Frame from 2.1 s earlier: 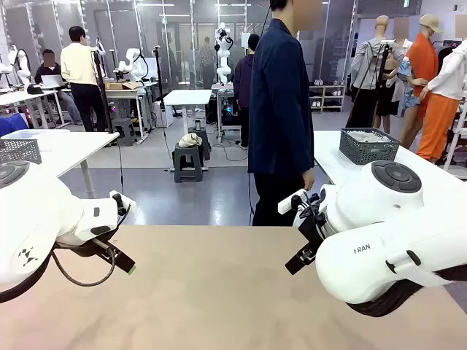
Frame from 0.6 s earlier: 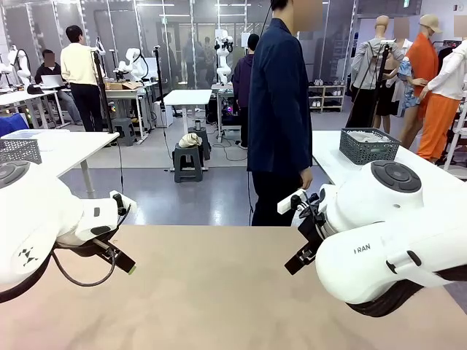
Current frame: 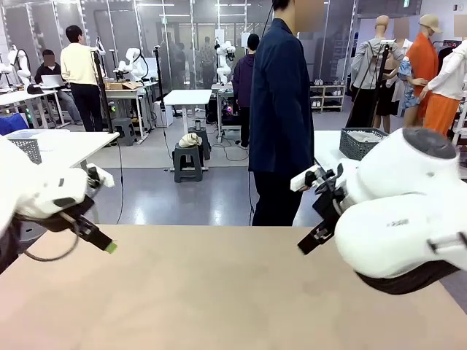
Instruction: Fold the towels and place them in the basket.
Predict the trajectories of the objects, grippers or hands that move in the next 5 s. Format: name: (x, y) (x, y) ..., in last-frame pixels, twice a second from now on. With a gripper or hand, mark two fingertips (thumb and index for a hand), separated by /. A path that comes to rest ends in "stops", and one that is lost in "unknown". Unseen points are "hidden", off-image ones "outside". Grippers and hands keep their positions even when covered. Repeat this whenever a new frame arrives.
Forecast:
gray perforated basket: (369, 147) (369, 147) (369, 147) (369, 147) (369, 147) (369, 147) (369, 147) (369, 147) (361, 145) (340, 141) (355, 118)
hand on the left: (312, 184)/(306, 191) (312, 184)/(302, 191) (312, 184)/(301, 191) (312, 183)/(301, 190) (309, 180)/(298, 186) (304, 176)/(294, 182) (322, 162)/(315, 169) (359, 144)/(357, 152) (372, 137)/(370, 146) (356, 134)/(355, 143) (367, 110)/(366, 120)
robot's left gripper: (110, 249)/(89, 232) (50, 215)/(35, 196) (28, 191)/(15, 173) (28, 190)/(15, 172) (13, 142)/(1, 126) outside outside outside outside outside outside
robot's right gripper: (329, 231)/(304, 249) (376, 186)/(351, 205) (391, 161)/(366, 179) (391, 160)/(366, 178) (402, 115)/(375, 132) (424, 85)/(399, 102) outside outside outside stops

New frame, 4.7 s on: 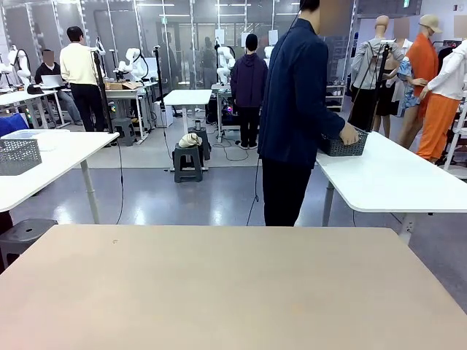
gray perforated basket: (341, 140) (365, 103) (367, 90) (362, 102) (351, 122) (363, 151) (399, 169) (425, 174) (430, 174) stops
green towel: hidden hidden (350, 122) (346, 131) hidden hidden (343, 136) stops
hand on the left: (357, 132)/(356, 141) (374, 96)/(372, 106) (377, 80)/(377, 90) (369, 98)/(368, 107) (347, 124)/(345, 133) (304, 167)/(301, 174) (292, 187)/(287, 193) (287, 187)/(282, 193) (299, 188)/(294, 195) (312, 191)/(303, 199) (309, 197)/(297, 205)
hand on the right: outside (342, 87)/(347, 91) (342, 83)/(347, 87) (344, 89)/(347, 93) (347, 102)/(347, 109) (363, 127)/(359, 136) (393, 144)/(386, 153) (415, 147)/(411, 157) (383, 150)/(378, 157) (351, 146)/(346, 152) (330, 131)/(325, 136)

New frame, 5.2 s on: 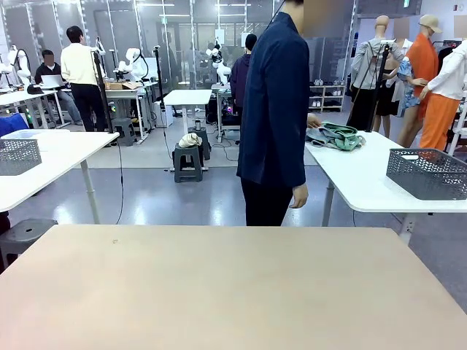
light blue towel: (323, 137) (321, 136) (323, 131) (325, 123) (286, 149) (237, 183) (228, 189) (218, 195) (206, 202) (209, 293) (208, 297)
hand on the left: (305, 200)/(293, 208) (304, 179)/(294, 185) (309, 161)/(301, 168) (314, 145)/(309, 151) (281, 147)/(276, 154) (237, 154)/(233, 161) (213, 155)/(207, 164) (188, 157)/(181, 167) (155, 159)/(144, 179) (156, 236)/(153, 249) (167, 248)/(164, 260)
hand on the right: (322, 123)/(317, 128) (320, 124)/(316, 129) (325, 113)/(323, 118) (332, 98)/(331, 103) (305, 120)/(307, 124) (269, 149)/(275, 153) (258, 160)/(261, 166) (247, 170)/(247, 178) (269, 166)/(265, 174) (276, 230)/(282, 237) (265, 248)/(269, 255)

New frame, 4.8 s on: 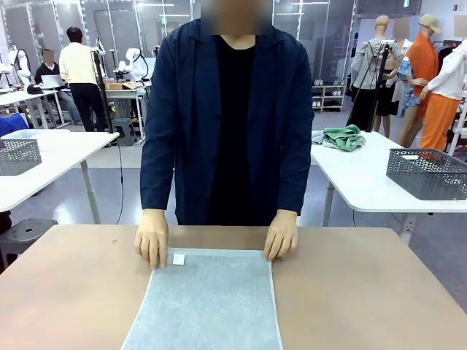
light blue towel: (207, 304) (209, 286) stops
hand on the left: (165, 254)/(162, 267) (170, 238)/(166, 251) (187, 226)/(182, 234) (205, 216)/(198, 221) (222, 219)/(216, 224) (229, 219)/(221, 224) (225, 217)/(212, 221) outside outside outside outside
hand on the right: (266, 252)/(270, 260) (265, 241)/(269, 247) (273, 220)/(276, 226) (278, 200)/(281, 206) (271, 188)/(274, 194) (276, 173)/(278, 180) (289, 162)/(291, 168) outside outside outside outside
robot's left gripper: outside outside outside outside outside (4, 169)/(27, 138) (50, 266)/(71, 228) (63, 282)/(85, 241) (64, 284)/(86, 243) (105, 312)/(120, 270) (130, 331)/(141, 292)
robot's right gripper: outside outside outside outside (463, 62)/(466, 82) (356, 139)/(360, 172) (310, 218)/(315, 256) (301, 239)/(307, 278) (301, 239)/(307, 278) (286, 255)/(288, 296) (282, 297)/(284, 337)

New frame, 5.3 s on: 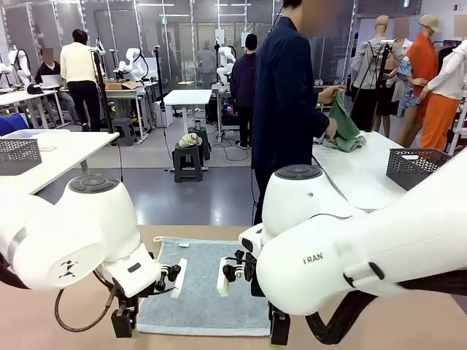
green towel: (341, 118) (318, 129) (319, 140) (320, 152) (376, 122) (368, 149) (347, 161) (345, 160) (346, 162) (346, 163) (347, 165)
hand on the left: (336, 128)/(332, 138) (329, 109)/(329, 119) (333, 126)/(330, 135) (338, 144)/(331, 152) (392, 94)/(390, 104) (362, 144)/(359, 153) (338, 163)/(334, 172) (353, 157)/(347, 167) (371, 159)/(365, 169) (376, 165)/(370, 174) (373, 170)/(366, 177)
hand on the right: (342, 87)/(341, 93) (325, 92)/(321, 97) outside outside (365, 85)/(364, 90) (343, 122)/(345, 128) outside outside (352, 135)/(352, 142) (356, 139)/(355, 147) outside
robot's left gripper: (135, 336)/(146, 298) (132, 342)/(145, 305) (132, 342)/(146, 305) (132, 347)/(146, 309) (134, 348)/(145, 318) (134, 348)/(145, 319) (136, 344)/(144, 322) (141, 330)/(142, 327) stops
robot's right gripper: (274, 309)/(275, 349) (269, 313)/outside (269, 313)/outside (274, 316)/outside (271, 322)/outside (272, 321)/outside (272, 323)/(273, 349) (271, 331)/(272, 340) (270, 331)/(270, 333) stops

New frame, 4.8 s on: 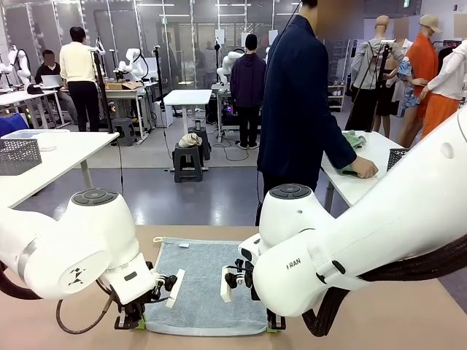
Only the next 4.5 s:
light blue towel: (209, 286) (209, 283) (208, 277) (208, 271) (208, 268) (208, 267) (209, 265) (210, 262) stops
green towel: (347, 165) (347, 166) hidden hidden hidden hidden hidden hidden (353, 174) (363, 182)
hand on the left: (377, 171)/(371, 177) (366, 168)/(359, 176) (353, 163)/(348, 170) (341, 157)/(338, 164) outside outside outside outside (358, 176)/(352, 182) (373, 187)/(368, 194)
hand on the right: outside outside outside (350, 131)/(346, 138) (345, 136)/(342, 142) (341, 141)/(338, 147) outside outside outside outside
robot's left gripper: (142, 328)/(142, 327) (143, 316)/(143, 314) (143, 280)/(144, 279) (143, 276)/(143, 275) (142, 275)/(143, 274) (145, 258)/(146, 257) (156, 247)/(156, 246) (165, 237)/(165, 237) (170, 239)/(170, 238) (169, 239)/(170, 232)
robot's right gripper: (271, 332)/(271, 333) (270, 322)/(270, 323) (264, 285)/(264, 286) (265, 281)/(265, 282) (265, 280)/(265, 281) (264, 264)/(265, 265) (260, 250)/(260, 251) (263, 244)/(263, 245) (262, 244)/(262, 244) (262, 240)/(263, 248)

